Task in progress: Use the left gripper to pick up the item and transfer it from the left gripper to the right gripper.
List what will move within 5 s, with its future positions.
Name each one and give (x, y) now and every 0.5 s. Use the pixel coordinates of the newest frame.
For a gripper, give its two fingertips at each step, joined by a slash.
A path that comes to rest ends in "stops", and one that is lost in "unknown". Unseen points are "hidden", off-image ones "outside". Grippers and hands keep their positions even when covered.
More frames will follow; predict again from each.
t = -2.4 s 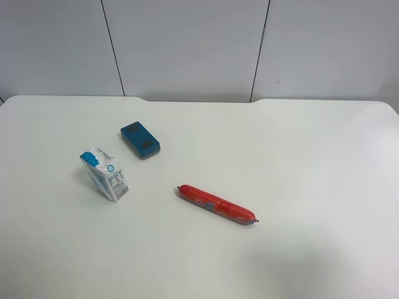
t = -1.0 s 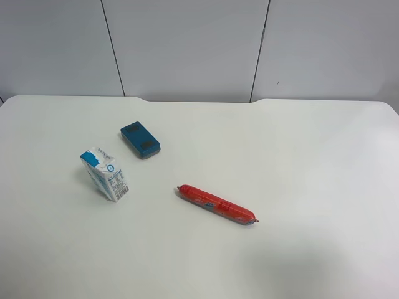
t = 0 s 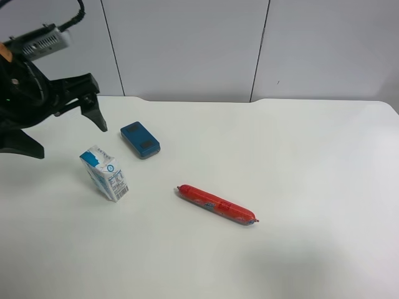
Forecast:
white and blue milk carton: (105, 174) (105, 174) (105, 174) (105, 173) (103, 165) (108, 160) (119, 158) (120, 157) (122, 157) (139, 152) (146, 150)
left gripper: (44, 156)/(106, 131) (77, 176)/(129, 148) (77, 187)/(124, 156) (81, 181)/(114, 156) (86, 168)/(110, 151) (96, 155)/(114, 147) (115, 144)/(127, 144) (118, 142)/(125, 148) (122, 141)/(124, 151) (135, 130)/(137, 150) (141, 124)/(140, 150)
right gripper: outside outside outside outside outside outside outside outside outside (354, 131)/(365, 136) (244, 153)/(259, 149)

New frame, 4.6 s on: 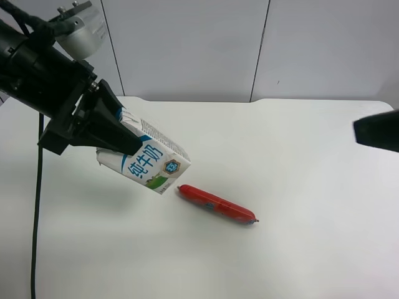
white and blue milk carton: (143, 151) (147, 150) (152, 150) (155, 147) (157, 147) (158, 151) (158, 151) (158, 151) (158, 151) (160, 152) (178, 148)
left gripper: (137, 128)/(139, 149) (142, 122)/(141, 150) (147, 116)/(144, 151) (151, 113)/(147, 148) (159, 111)/(149, 146) (159, 74)/(151, 136) (105, 54)/(108, 112) (28, 53)/(34, 108) outside outside outside
right gripper: (354, 131)/(365, 136) (216, 159)/(233, 152) (173, 187)/(193, 165) (168, 188)/(188, 163) (171, 180)/(184, 163) (173, 180)/(184, 166) (173, 180)/(184, 166) (173, 180)/(184, 166) (173, 180)/(184, 166) (174, 180)/(185, 166) (189, 174)/(199, 161)

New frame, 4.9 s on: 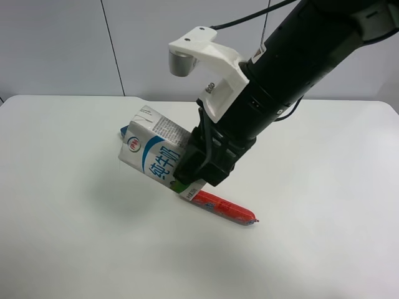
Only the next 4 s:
white and blue milk carton: (166, 153) (238, 126) (242, 137) (241, 145) (238, 153) stops
right gripper: (178, 179)/(189, 166) (242, 145)/(251, 135) (241, 150)/(252, 141) (248, 145)/(258, 135) (259, 133)/(269, 120) (337, 139)/(347, 128) outside outside outside

